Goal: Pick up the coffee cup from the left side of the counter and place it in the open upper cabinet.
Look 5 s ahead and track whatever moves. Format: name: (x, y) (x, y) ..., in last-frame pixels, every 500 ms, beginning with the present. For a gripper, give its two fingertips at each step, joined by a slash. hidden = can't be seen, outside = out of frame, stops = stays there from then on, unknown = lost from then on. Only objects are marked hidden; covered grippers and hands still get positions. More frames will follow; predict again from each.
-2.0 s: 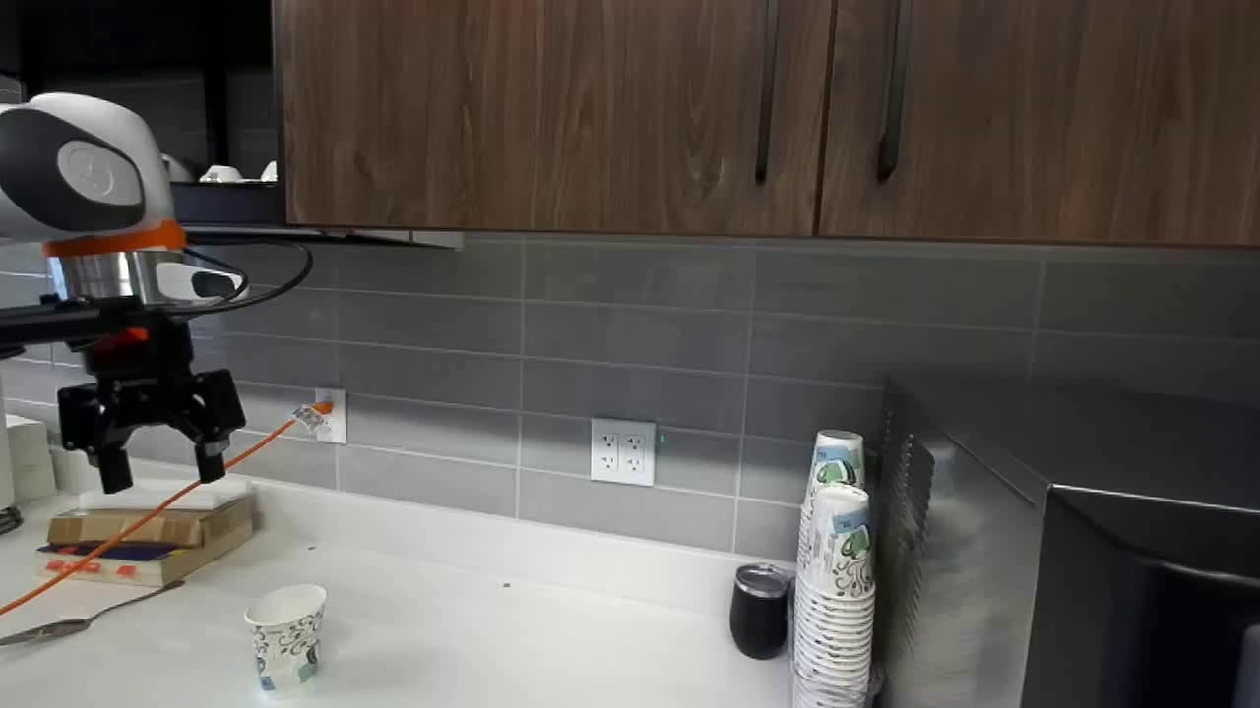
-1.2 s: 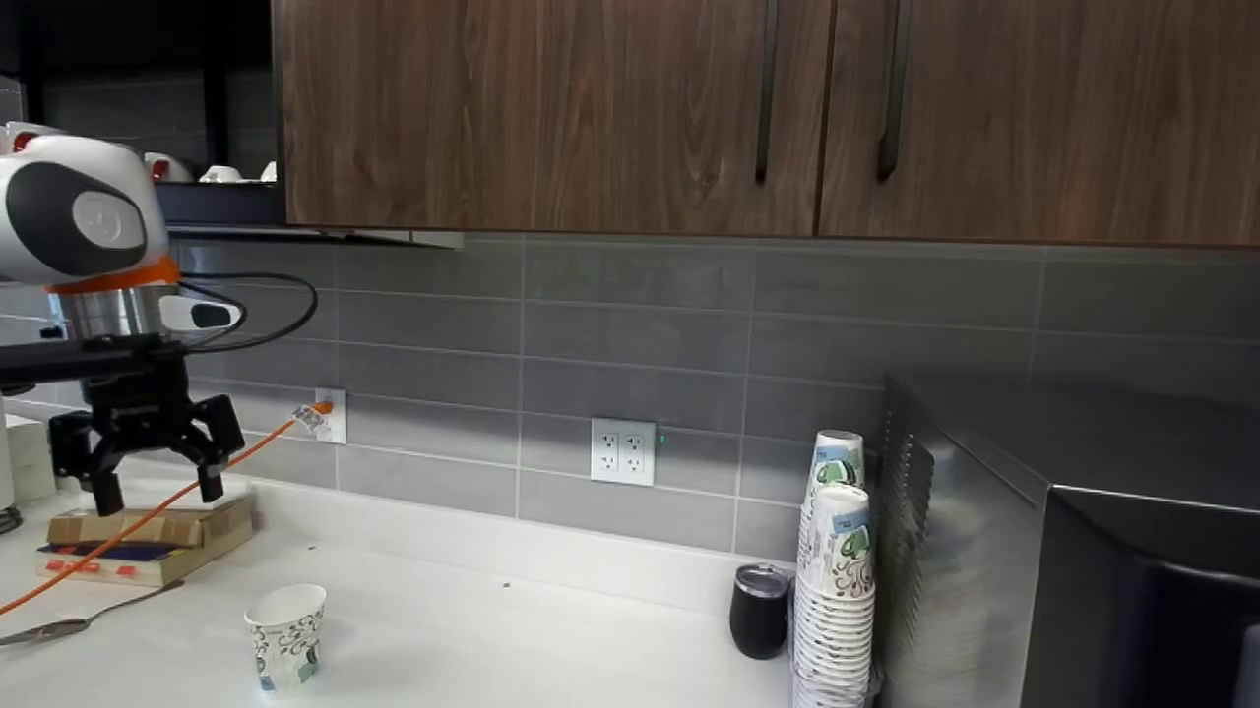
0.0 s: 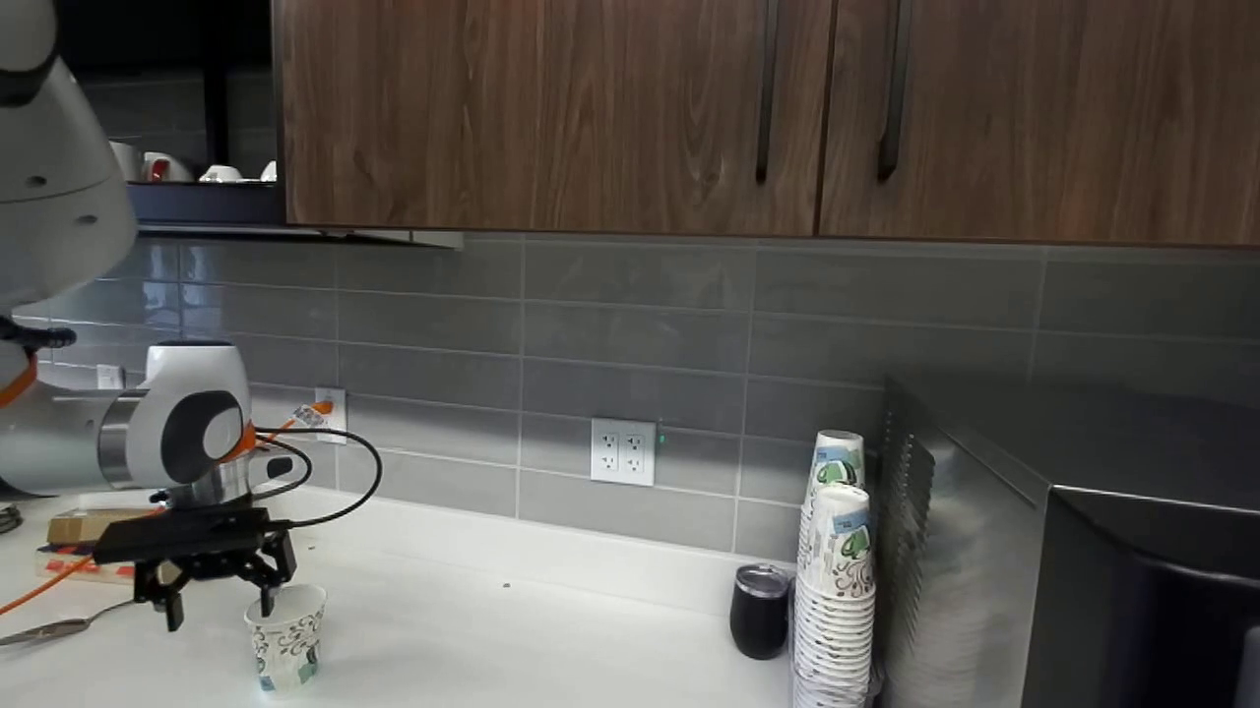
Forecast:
patterned paper coffee cup: (287, 637) (287, 637) (285, 639) (283, 642) (231, 605) (136, 533) (42, 461) hidden hidden (0, 142) (12, 119)
gripper: (265, 613)/(179, 628) (274, 624)/(191, 640) (263, 634)/(217, 643) (251, 635)/(246, 636) (236, 631)/(232, 632) (134, 598)/(129, 600) outside outside outside outside outside

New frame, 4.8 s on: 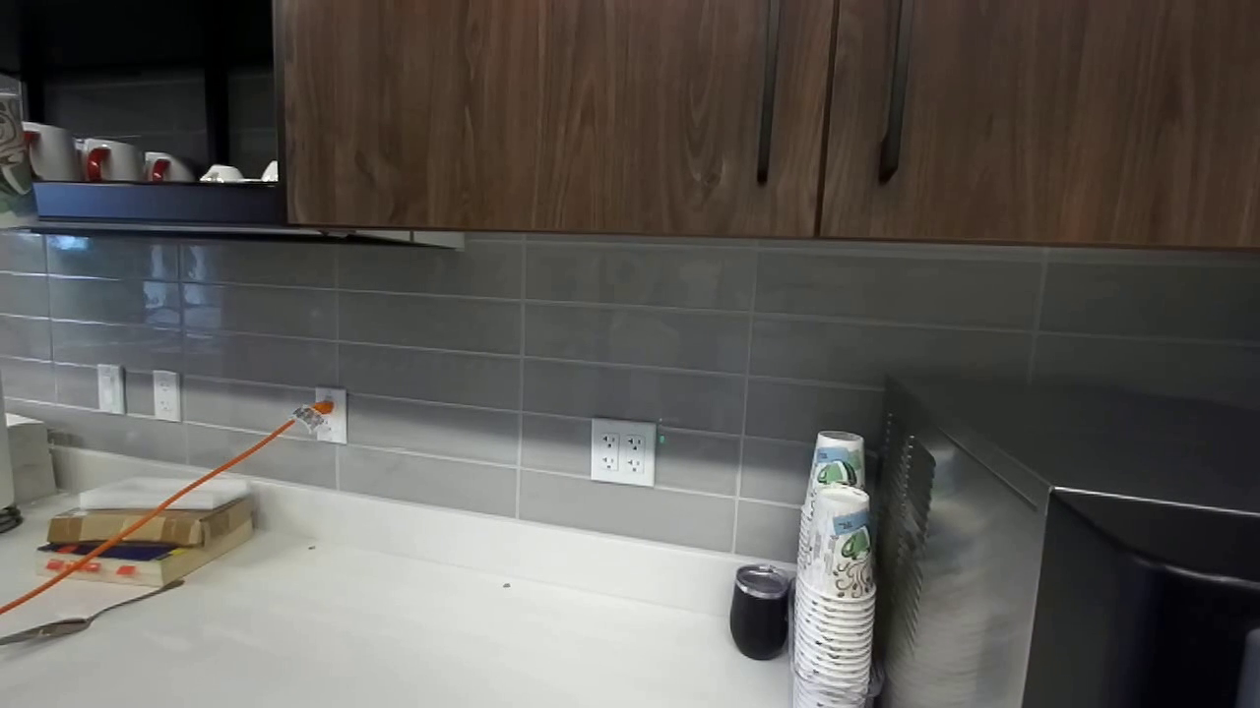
patterned paper coffee cup: (0, 138) (31, 92) (91, 92) (147, 86) (187, 97) (206, 114) (218, 126) (228, 136) stops
gripper: outside outside (54, 79)/(50, 79) (123, 67)/(119, 68) (165, 83)/(162, 84) (179, 99)/(176, 100) (192, 110)/(189, 110) (218, 121)/(197, 126) (238, 95)/(181, 110) (245, 73)/(184, 93) (191, 13)/(122, 35)

